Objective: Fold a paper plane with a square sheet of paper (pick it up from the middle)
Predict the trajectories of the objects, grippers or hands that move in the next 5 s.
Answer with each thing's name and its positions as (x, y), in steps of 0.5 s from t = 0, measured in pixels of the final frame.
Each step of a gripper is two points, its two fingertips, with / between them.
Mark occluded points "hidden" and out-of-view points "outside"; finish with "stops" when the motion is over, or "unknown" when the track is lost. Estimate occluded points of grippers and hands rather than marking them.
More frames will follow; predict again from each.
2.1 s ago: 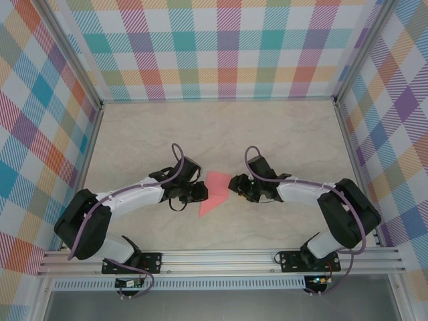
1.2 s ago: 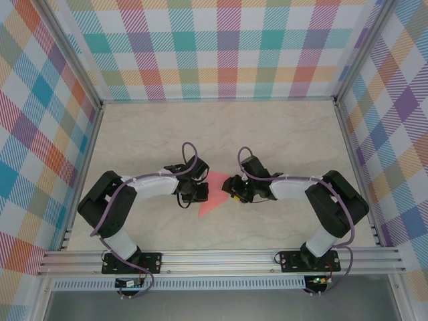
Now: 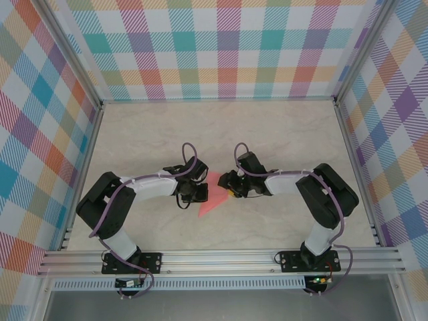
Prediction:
robot's left gripper: (203, 199)/(204, 199) (202, 199)/(205, 199) (199, 197)/(206, 196) (199, 199)/(211, 201) (200, 203)/(212, 207) (201, 205)/(210, 208) (203, 206)/(208, 208) (207, 207)/(208, 207) (210, 202)/(211, 202) stops
robot's right gripper: (219, 185)/(225, 189) (219, 182)/(223, 185) (220, 183)/(222, 184) (219, 180)/(221, 182) (218, 180)/(221, 182) (219, 181)/(222, 183) (219, 181)/(222, 183) (220, 180)/(225, 183) (228, 173)/(245, 182) (226, 186)/(232, 189) (213, 186)/(215, 188)

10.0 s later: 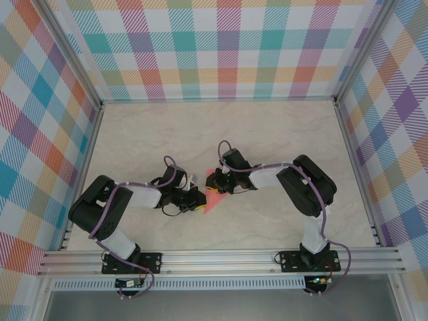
robot's left gripper: (206, 204)/(207, 204) (205, 205)/(206, 205) (203, 206)/(204, 206) (200, 207)/(202, 207) (192, 208)/(196, 207) (209, 199)/(211, 198) (206, 207)/(208, 206) (198, 212)/(200, 212) (203, 204)/(206, 202) (202, 208)/(205, 207) (191, 212)/(194, 211)

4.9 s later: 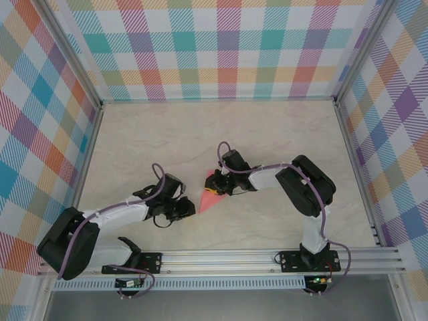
robot's left gripper: (191, 214)/(194, 212) (198, 204)/(201, 203) (207, 196)/(210, 195) (206, 201)/(206, 201) stops
robot's right gripper: (205, 187)/(208, 189) (205, 188)/(207, 189) (205, 187)/(207, 189) (205, 187)/(208, 188) (208, 184)/(209, 184) (209, 187)/(210, 187) (219, 176)/(221, 177) (225, 169)/(226, 170) (232, 160)/(234, 162) (207, 175)/(209, 176) (211, 182)/(213, 183)

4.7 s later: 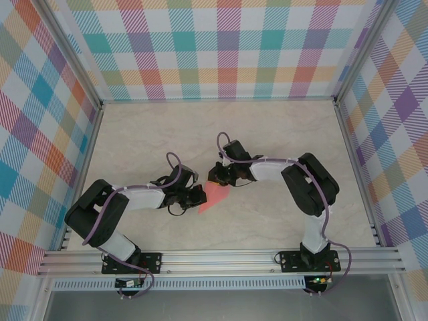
robot's left gripper: (205, 201)/(205, 201) (205, 201)/(205, 201) (205, 201)/(205, 201) (203, 201)/(203, 201) (203, 201)/(203, 201) (203, 201)/(203, 201) (198, 205)/(199, 204) (207, 196)/(210, 194) (200, 207)/(203, 206) (194, 215)/(197, 214) (185, 210)/(190, 209)
robot's right gripper: (208, 180)/(210, 181) (212, 182)/(214, 183) (224, 171)/(226, 172) (231, 164)/(233, 166) (219, 168)/(222, 170) (212, 178)/(215, 180) (214, 182)/(216, 183) (214, 183)/(216, 184) (214, 183)/(216, 184) (214, 183)/(216, 184) (212, 186)/(214, 187)

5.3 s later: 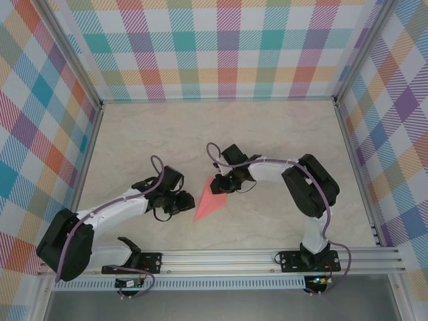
pink folded paper: (211, 196) (211, 196) (211, 196) (211, 196) (211, 196) (211, 196) (208, 196) (207, 196) (207, 195) (211, 190) (231, 177)
robot's left gripper: (187, 208)/(192, 206) (192, 198)/(201, 196) (195, 197)/(205, 195) (195, 200)/(203, 199) (196, 201)/(203, 200) (196, 201)/(203, 200) (196, 201)/(202, 200) (195, 201)/(201, 200) (195, 200)/(201, 199) (191, 199)/(198, 197) (166, 188)/(178, 182)
robot's right gripper: (212, 192)/(215, 192) (227, 186)/(235, 189) (223, 194)/(230, 198) (220, 196)/(226, 200) (220, 197)/(227, 202) (219, 196)/(225, 201) (212, 189)/(219, 194) (209, 188)/(214, 192) (208, 188)/(212, 191) (208, 186)/(209, 186) (243, 164)/(245, 164)

